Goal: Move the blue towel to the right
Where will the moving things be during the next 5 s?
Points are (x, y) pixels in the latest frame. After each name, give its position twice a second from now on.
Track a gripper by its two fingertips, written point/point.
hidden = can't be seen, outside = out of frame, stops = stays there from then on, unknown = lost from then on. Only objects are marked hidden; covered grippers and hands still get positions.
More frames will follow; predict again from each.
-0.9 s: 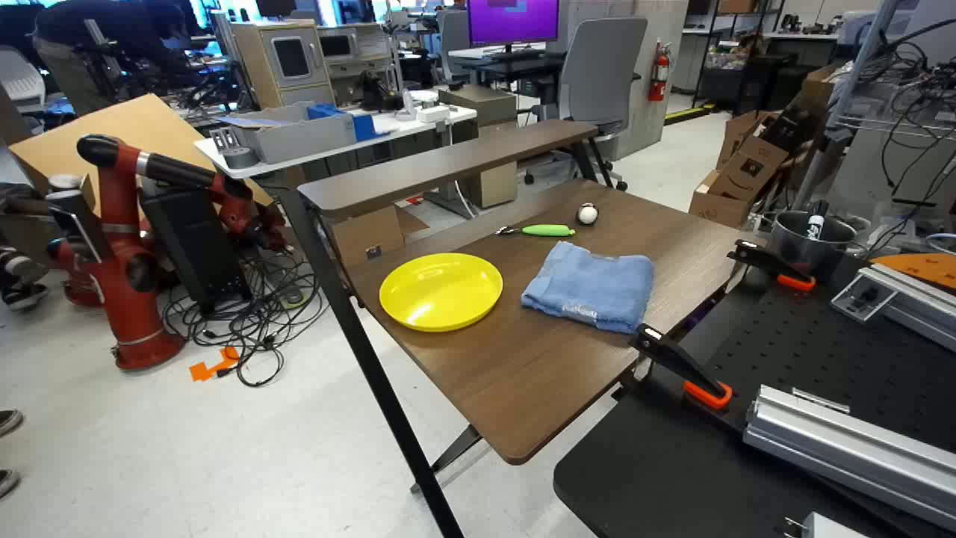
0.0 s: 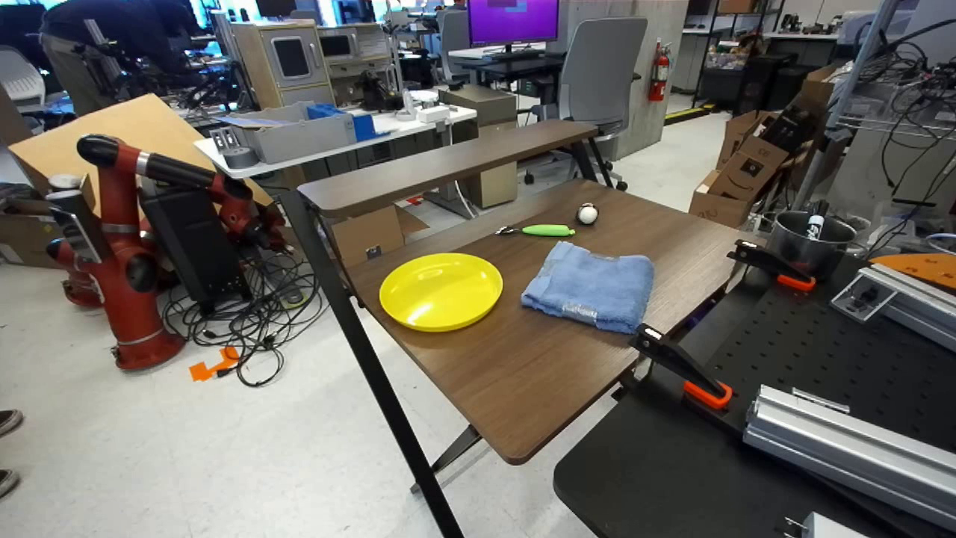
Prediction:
gripper: outside outside outside outside (770, 32)/(734, 24) (687, 119)/(650, 129) (647, 172)/(610, 188) (617, 208)/(581, 226) (614, 251)/(582, 274) (615, 260)/(586, 286) (612, 264)/(583, 289)

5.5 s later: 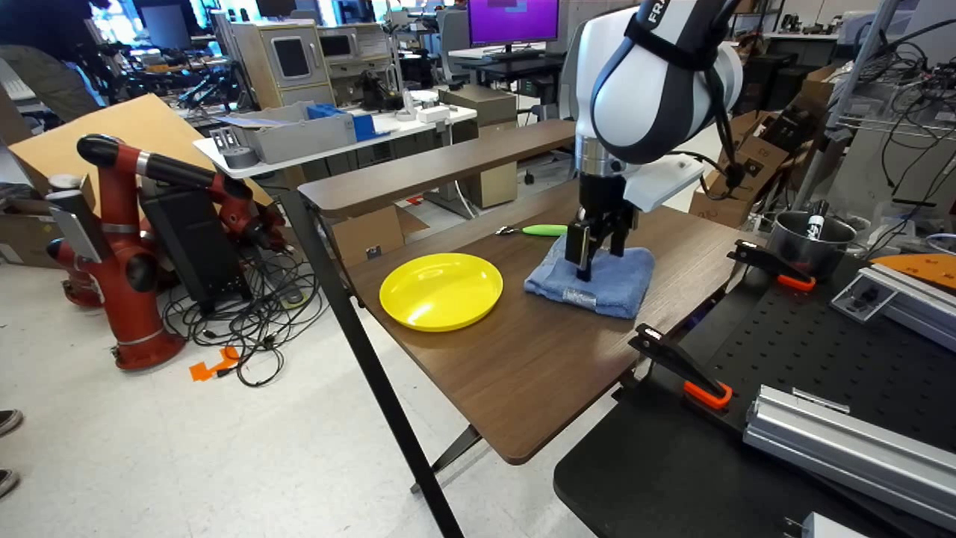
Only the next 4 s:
blue towel: (593, 276) (603, 266) (618, 257) (635, 248) (653, 239) (662, 234) stops
gripper: (615, 256)/(585, 279) (624, 250)/(594, 272) (641, 241)/(608, 259) (660, 241)/(625, 254) (683, 236)/(645, 242) (692, 232)/(654, 233) (695, 220)/(657, 220) (704, 187)/(666, 184) (713, 178)/(675, 175)

